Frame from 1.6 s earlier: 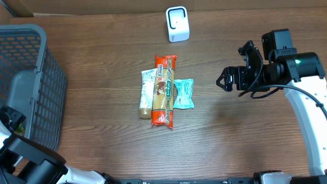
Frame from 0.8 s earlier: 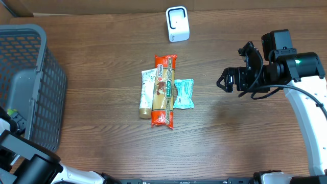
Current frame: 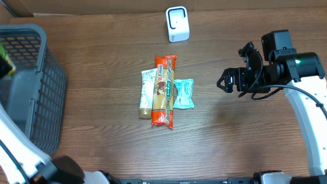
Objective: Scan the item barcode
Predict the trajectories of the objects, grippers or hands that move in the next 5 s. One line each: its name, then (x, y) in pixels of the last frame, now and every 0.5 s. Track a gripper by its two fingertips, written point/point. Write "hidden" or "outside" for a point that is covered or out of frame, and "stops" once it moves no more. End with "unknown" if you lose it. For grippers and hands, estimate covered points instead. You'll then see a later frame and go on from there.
green snack pouch: (4, 59) (52, 86) (100, 113) (120, 124) stops
teal wipes packet: (183, 94) (183, 94) (183, 94) (183, 94) (183, 94) (183, 94) (183, 94) (182, 95) (179, 97) (193, 95) (198, 80)
left gripper: (1, 57)/(9, 68) (54, 70)/(59, 83) (107, 83)/(108, 98) (131, 72)/(131, 85) (134, 54)/(133, 65) (131, 50)/(130, 61) stops
right gripper: (217, 83)/(218, 85) (217, 83)/(218, 85) (217, 83)/(218, 85) (215, 80)/(216, 83) (207, 78)/(208, 82) (191, 79)/(192, 86) (187, 83)/(188, 90) (178, 84)/(179, 90) (180, 88)/(180, 91) (195, 86)/(196, 89) (205, 73)/(207, 76)

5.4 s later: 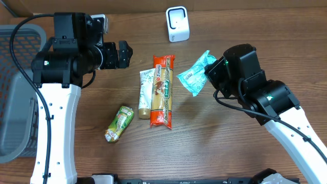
teal wipes packet: (197, 73) (195, 61) (189, 17) (180, 11) (182, 9) (181, 8) (178, 7) (175, 5) (180, 14) (209, 51) (243, 81)
right gripper: (205, 68)/(206, 71) (196, 59)/(197, 63) (186, 14)/(189, 14) (179, 8)/(182, 7) (181, 7)/(184, 7) (180, 6)/(184, 6) (178, 5)/(181, 5) (175, 4)/(178, 3) (178, 11)/(181, 11) (205, 46)/(206, 48) (238, 69)/(238, 73)

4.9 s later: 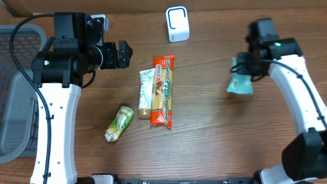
teal wipes packet: (241, 77) (252, 97) stops
orange spaghetti pack: (162, 91) (162, 91) (162, 91) (162, 91) (162, 91) (165, 93) (181, 97) (198, 98) (208, 98) stops
right gripper: (235, 66)/(236, 70) (249, 81)/(250, 84) (222, 76)/(230, 80) (178, 85)/(182, 93) (159, 87)/(161, 96) (164, 88)/(166, 95) (178, 89)/(179, 96) (183, 96)/(186, 106) (178, 102)/(181, 113) (180, 94)/(182, 104) (200, 84)/(201, 92)

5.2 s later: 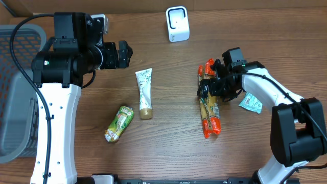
orange spaghetti pack: (208, 98) (206, 99) (213, 97) (208, 99) (198, 104) (198, 104) (198, 104) (202, 103) (212, 102) (222, 103) (213, 94)
right gripper: (199, 88)/(200, 97) (202, 90)/(202, 97) (206, 87)/(209, 93) (194, 97)/(201, 99) (172, 108)/(182, 109) (182, 84)/(184, 92) (171, 89)/(173, 97) (172, 86)/(175, 94) (194, 81)/(202, 91) (224, 74)/(242, 86) (218, 75)/(236, 86)

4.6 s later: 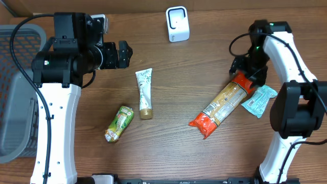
orange spaghetti pack: (225, 103) (209, 91) (193, 79) (186, 75) (186, 75) (190, 87) (193, 102) (192, 104) (191, 103) (191, 99) (191, 95)
right gripper: (232, 72)/(252, 85) (213, 76)/(229, 87) (194, 79)/(206, 88) (185, 75)/(195, 83) (182, 66)/(191, 74) (187, 71)/(199, 77) (190, 81)/(204, 86) (181, 84)/(188, 92) (173, 87)/(176, 97) (164, 93)/(166, 103) (156, 98)/(157, 108)

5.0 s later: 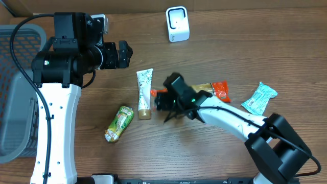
orange spaghetti pack: (191, 95) (191, 96) (191, 96) (189, 96) (186, 95) (185, 94) (198, 85) (200, 83) (195, 87) (194, 82) (195, 71)
right gripper: (156, 98)/(157, 108) (176, 97)/(181, 106) (196, 96)/(206, 104) (200, 97)/(209, 104) (205, 98)/(212, 105) (202, 99)/(209, 104) (201, 96)/(208, 99) (197, 94)/(202, 98) (190, 94)/(193, 100) (188, 91)/(190, 97) (190, 86)/(192, 90)

